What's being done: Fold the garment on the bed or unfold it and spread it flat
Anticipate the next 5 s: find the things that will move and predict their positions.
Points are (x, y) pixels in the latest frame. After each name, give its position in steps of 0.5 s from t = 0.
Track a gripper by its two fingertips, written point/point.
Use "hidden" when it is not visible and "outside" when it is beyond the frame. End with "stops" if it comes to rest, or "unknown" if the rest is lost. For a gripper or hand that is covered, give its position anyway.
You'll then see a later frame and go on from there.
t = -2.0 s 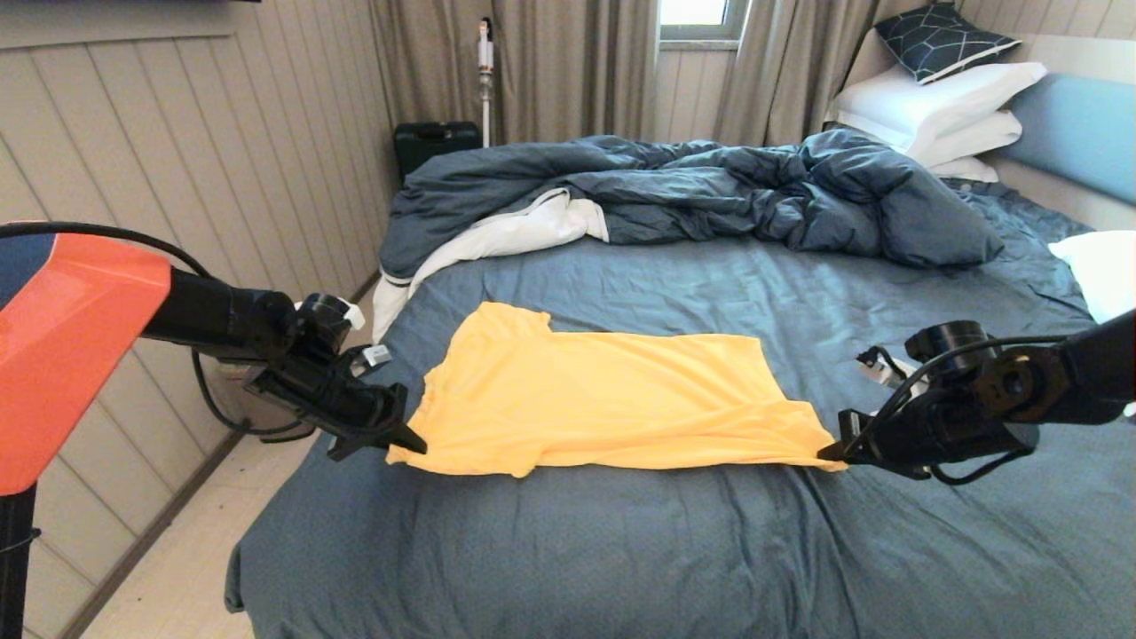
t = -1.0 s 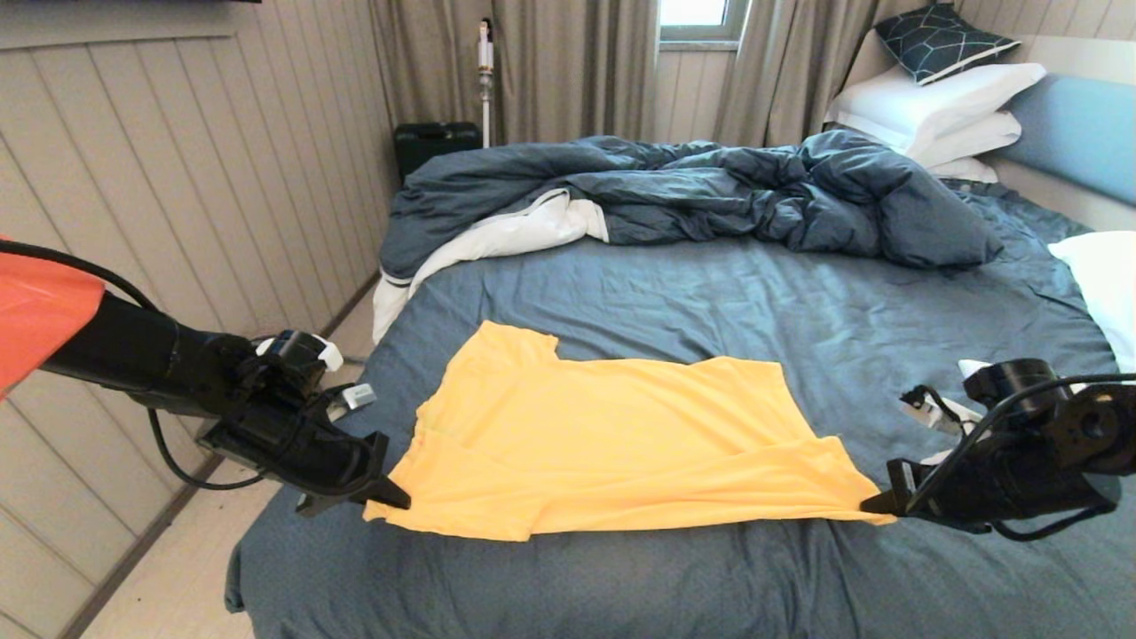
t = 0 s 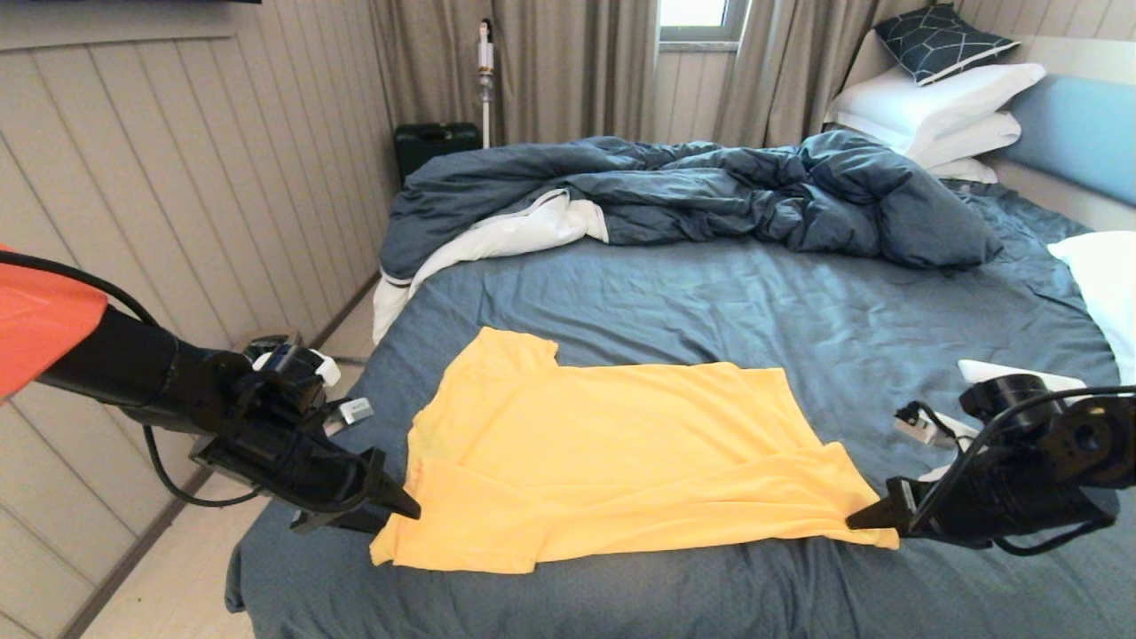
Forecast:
robot's left gripper: (380, 534)/(415, 518) (341, 506)/(394, 478) (354, 415)/(385, 398) (402, 368)/(403, 367) (420, 377)/(443, 366) (425, 381)/(460, 365) (427, 390)/(465, 374) (428, 398)/(467, 381) (436, 406)/(472, 385) (443, 398)/(474, 368) (444, 392)/(474, 359)
robot's right gripper: (849, 526)/(882, 533) (854, 496)/(910, 509) (856, 418)/(887, 428) (830, 398)/(832, 398) (803, 401)/(836, 414) (800, 396)/(850, 418) (797, 394)/(854, 418) stops

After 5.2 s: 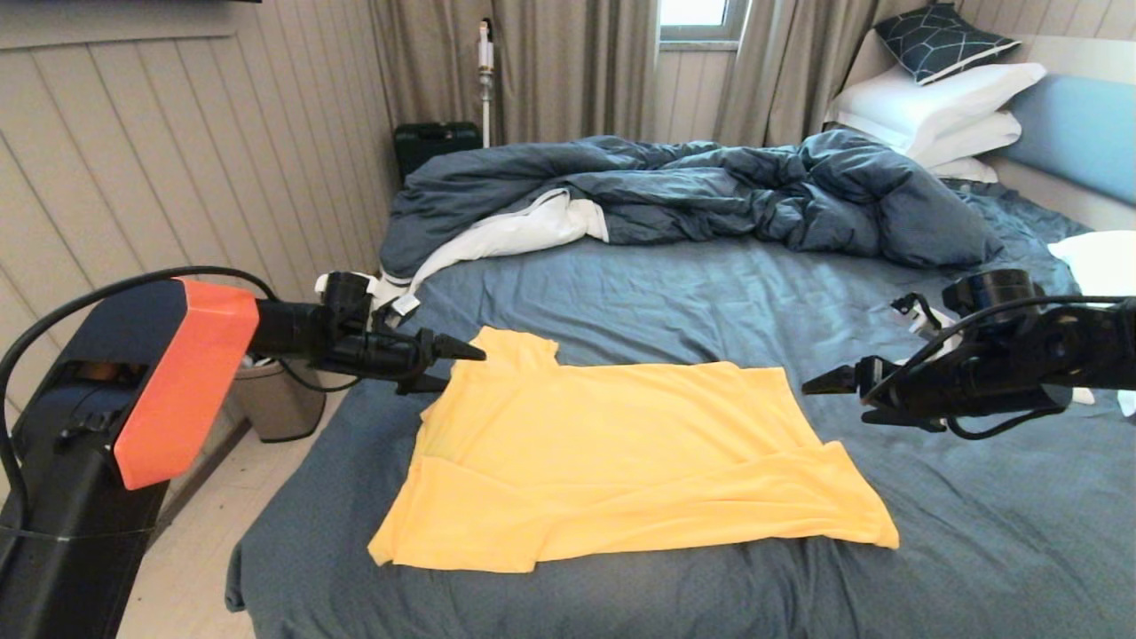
robot's left gripper: (454, 389)/(485, 358) (440, 389)/(474, 361) (434, 393)/(468, 367) (434, 392)/(462, 376) (448, 387)/(449, 386) (447, 387)/(448, 387) (446, 387)/(447, 387) (446, 387)/(447, 386) (446, 387)/(447, 387) (447, 381)/(447, 380) (430, 372)/(431, 371)
robot's right gripper: (803, 392)/(864, 418) (810, 394)/(870, 421) (809, 392)/(869, 418) (809, 393)/(869, 420) (810, 385)/(869, 412) (792, 361)/(847, 385) (762, 362)/(814, 384) (741, 362)/(791, 383) (752, 375)/(779, 387) (768, 377)/(769, 377) (775, 367)/(777, 367)

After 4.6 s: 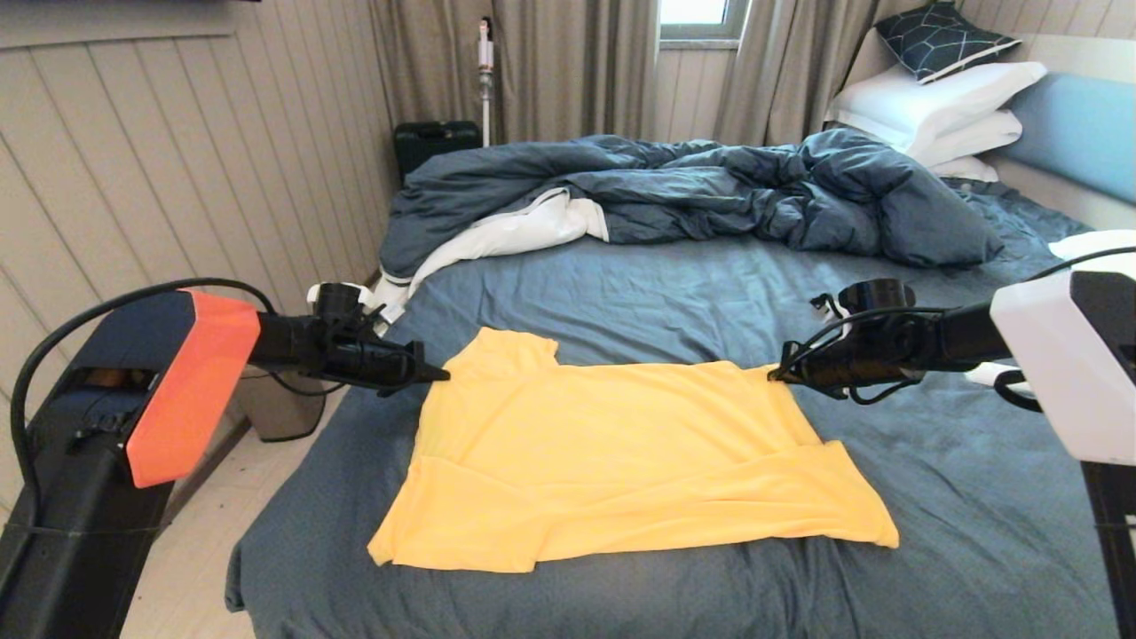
yellow T-shirt: (609, 458) (610, 456) (614, 461) (618, 466) (621, 472) (618, 482) stops
robot's left gripper: (446, 379)/(447, 379) (424, 370)/(425, 369) (413, 380)/(414, 379) (406, 391)/(407, 391) (399, 403)/(400, 403) (396, 435)/(397, 435) (394, 451)/(394, 451) (393, 461)/(394, 460) (380, 470)/(404, 462) (355, 468)/(392, 454) (358, 395)/(370, 390)
robot's right gripper: (768, 376)/(770, 376) (779, 365)/(781, 366) (798, 373)/(800, 374) (830, 384)/(832, 385) (847, 402)/(848, 403) (844, 429)/(846, 430) (852, 452)/(854, 452) (835, 451)/(865, 460) (827, 448)/(876, 462) (830, 428)/(888, 444) (856, 389)/(876, 394)

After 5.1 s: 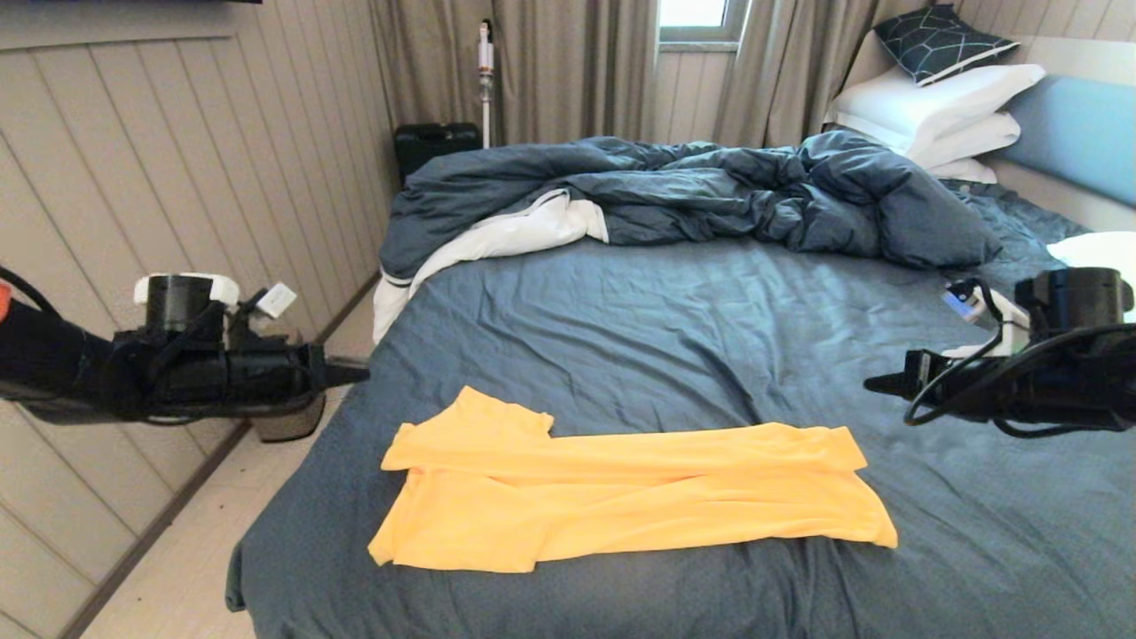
robot's left gripper: (365, 381)/(369, 379) (416, 362)/(417, 361) (434, 398)/(435, 397) (446, 400)/(457, 397) (441, 397)/(472, 388) (439, 404)/(476, 393) (438, 417)/(476, 406) (442, 420)/(479, 406) (449, 422)/(469, 415) (456, 424)/(456, 424) (448, 411)/(448, 411)
robot's right gripper: (861, 384)/(869, 386) (854, 370)/(855, 370) (831, 375)/(833, 376) (831, 384)/(832, 385) (833, 390)/(835, 391) (835, 387)/(836, 388) (833, 392)/(835, 392) (834, 393)/(836, 394) stops

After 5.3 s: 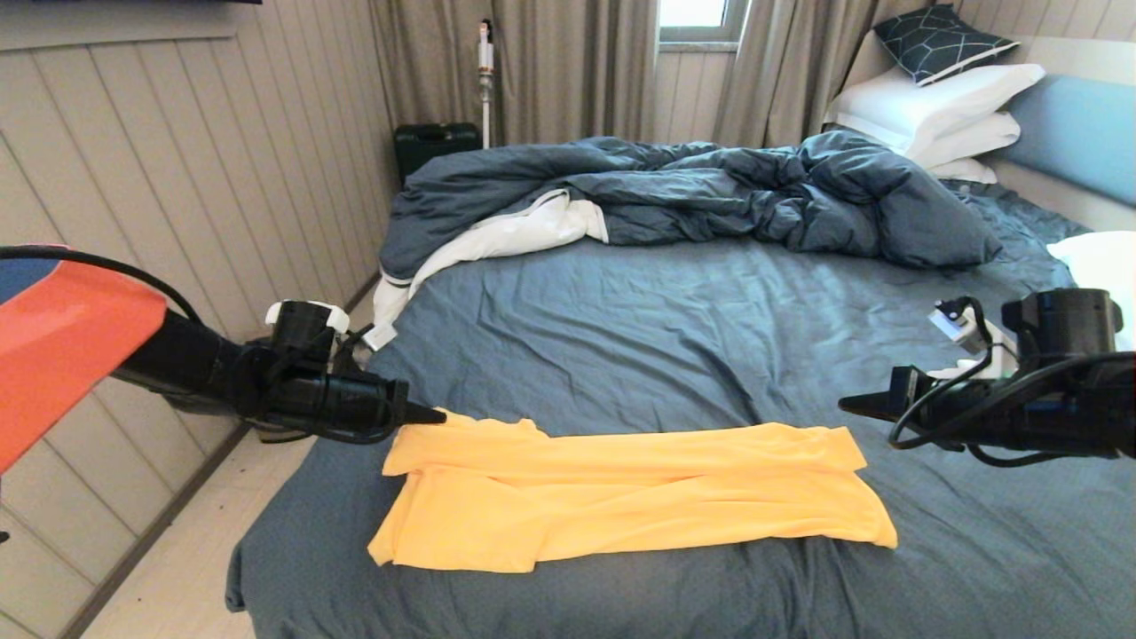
robot's left gripper: (442, 421)/(443, 421) (447, 452)/(448, 452) (456, 490)/(457, 490) (441, 498)/(457, 500) (407, 465)/(442, 461) (357, 442)/(404, 421) (329, 439)/(368, 418) (332, 429)/(334, 428) stops
robot's right gripper: (839, 404)/(841, 405) (837, 404)/(839, 405) (834, 411)/(835, 412) (831, 416)/(833, 417) (835, 417)/(836, 418) (847, 431)/(849, 432) (885, 447)/(888, 448) (869, 464)/(890, 470) (840, 479)/(888, 491) (806, 474)/(864, 487) (787, 464)/(847, 478)

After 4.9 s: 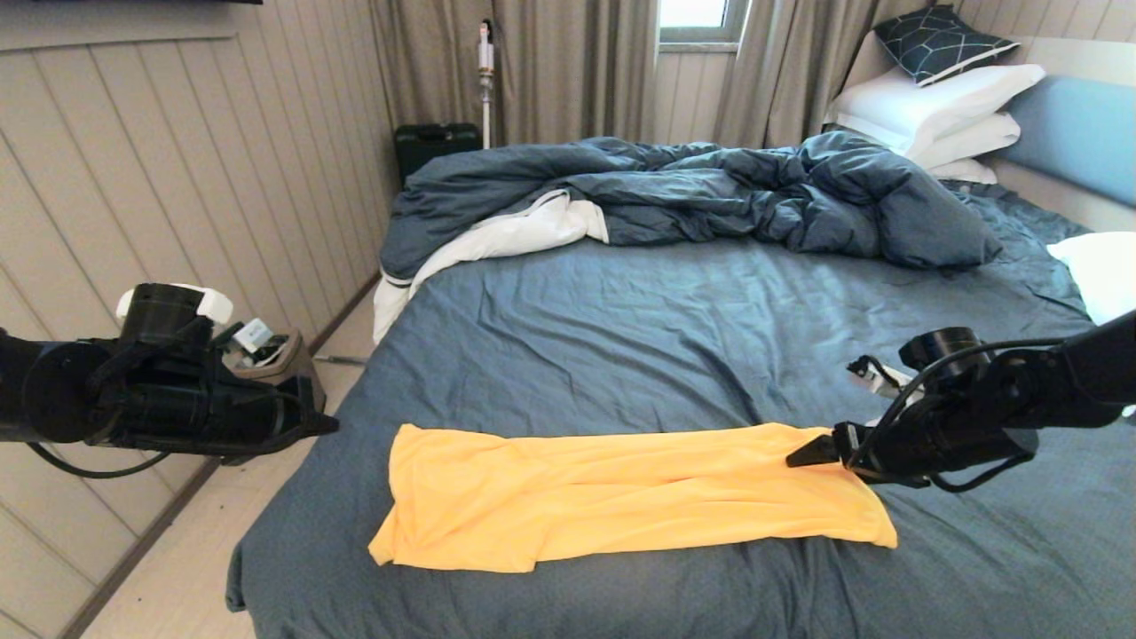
yellow T-shirt: (625, 493) (625, 493) (625, 493) (625, 493) (625, 493) (648, 492) (711, 488) (818, 490) (833, 487) (799, 482) (749, 488)
robot's left gripper: (332, 432)/(333, 432) (335, 431)/(336, 430) (338, 435)/(339, 434) (341, 439)/(342, 438) (343, 443)/(344, 442) (346, 451)/(347, 450) (348, 457)/(350, 456) stops
robot's right gripper: (787, 465)/(847, 479) (789, 463)/(851, 477) (785, 460)/(848, 475) (784, 464)/(846, 480) (805, 475)/(816, 478) (825, 467)/(829, 468) (895, 457)/(899, 458) (1004, 460)/(1009, 461) (1029, 444)/(1034, 445) (860, 395)/(864, 395) (721, 416)/(725, 415)

